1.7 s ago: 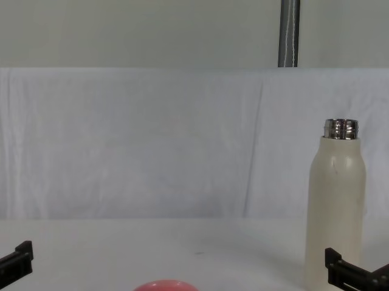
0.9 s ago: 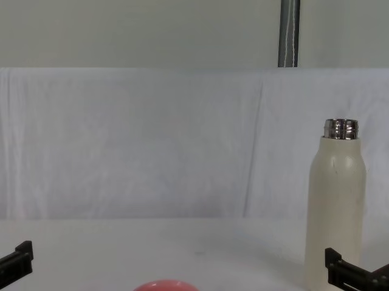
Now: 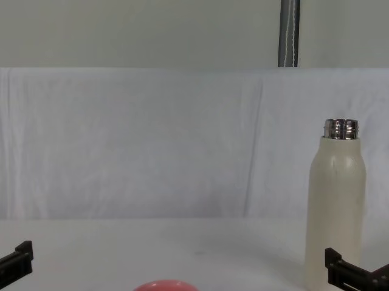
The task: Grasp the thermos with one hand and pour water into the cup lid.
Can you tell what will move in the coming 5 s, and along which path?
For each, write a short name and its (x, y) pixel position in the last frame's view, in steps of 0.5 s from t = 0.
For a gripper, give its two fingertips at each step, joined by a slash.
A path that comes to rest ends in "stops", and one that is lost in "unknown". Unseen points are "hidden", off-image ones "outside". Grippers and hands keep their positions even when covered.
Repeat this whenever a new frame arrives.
robot's right gripper: (326, 249)/outside (326, 249)/outside (324, 249)/(386, 239) (316, 246)/(375, 235) (315, 227)/(369, 217) (322, 215)/(372, 208) (323, 220)/(370, 215) (323, 220)/(369, 217) (317, 213)/(361, 211) (315, 218)/(359, 216) (307, 220)/(350, 217)

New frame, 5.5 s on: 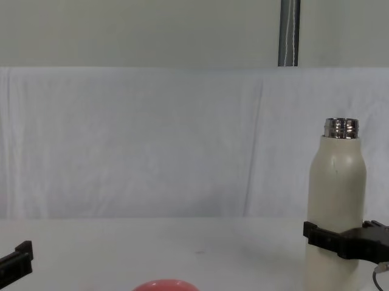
cream thermos bottle: (336, 211) (336, 211) (336, 210) (342, 196) (348, 181) (354, 166) (337, 177) (315, 191) (290, 206) (269, 218) (259, 227)
robot's right gripper: (304, 223)/(346, 220) (305, 222)/(345, 219) (305, 222)/(345, 219) (305, 222)/(345, 219) (313, 204)/(354, 199) (326, 189)/(366, 171) (320, 198)/(358, 165) (301, 228)/(333, 180) (289, 248)/(312, 192) (269, 253)/(290, 196) (266, 259)/(284, 201)

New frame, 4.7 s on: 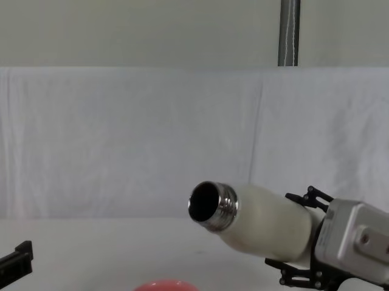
cream thermos bottle: (260, 222) (259, 230) (252, 239) (241, 247) (235, 245) (230, 242) (228, 242) (228, 245) (228, 247) stops
robot's right gripper: (265, 255)/(285, 198) (270, 259)/(286, 202) (265, 266)/(281, 207) (256, 272)/(270, 211) (259, 256)/(271, 197) (249, 259)/(260, 199) (249, 258)/(259, 198) (249, 261)/(258, 201) stops

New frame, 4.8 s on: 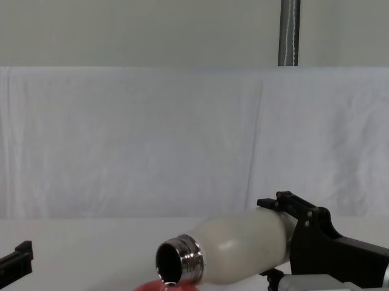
cream thermos bottle: (229, 249) (230, 249) (231, 249) (231, 249) (231, 249) (231, 249) (231, 250) (233, 244) (239, 232) (266, 199) (312, 176)
robot's right gripper: (250, 262)/(258, 203) (251, 262)/(259, 203) (252, 261)/(260, 202) (252, 260)/(260, 201) (252, 262)/(260, 202) (252, 263)/(260, 203) (252, 263)/(260, 204) (252, 263)/(260, 204) (254, 254)/(266, 195) (261, 233)/(286, 180) (289, 202)/(326, 175)

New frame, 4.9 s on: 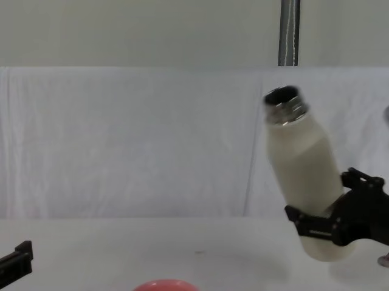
cream thermos bottle: (309, 175) (324, 181) (338, 187) (345, 192) (343, 193) (342, 191) (342, 196) (343, 202) stops
robot's right gripper: (283, 207)/(319, 174) (308, 195)/(347, 188) (315, 201)/(354, 198) (316, 206)/(355, 203) (312, 205)/(351, 202) (313, 201)/(352, 199) (311, 206)/(350, 204) (313, 214)/(352, 211) stops

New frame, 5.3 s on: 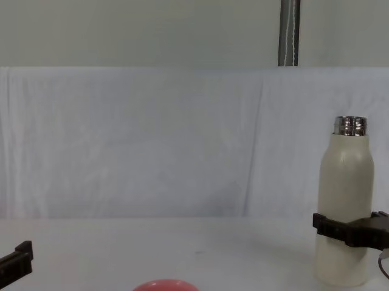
robot's right gripper: (313, 214)/(354, 211) (313, 215)/(354, 212) (313, 215)/(354, 212) (313, 215)/(354, 212) (316, 214)/(357, 212) (324, 218)/(364, 216) (331, 223)/(371, 219) (355, 231)/outside (375, 209)/outside outside (385, 205)/outside

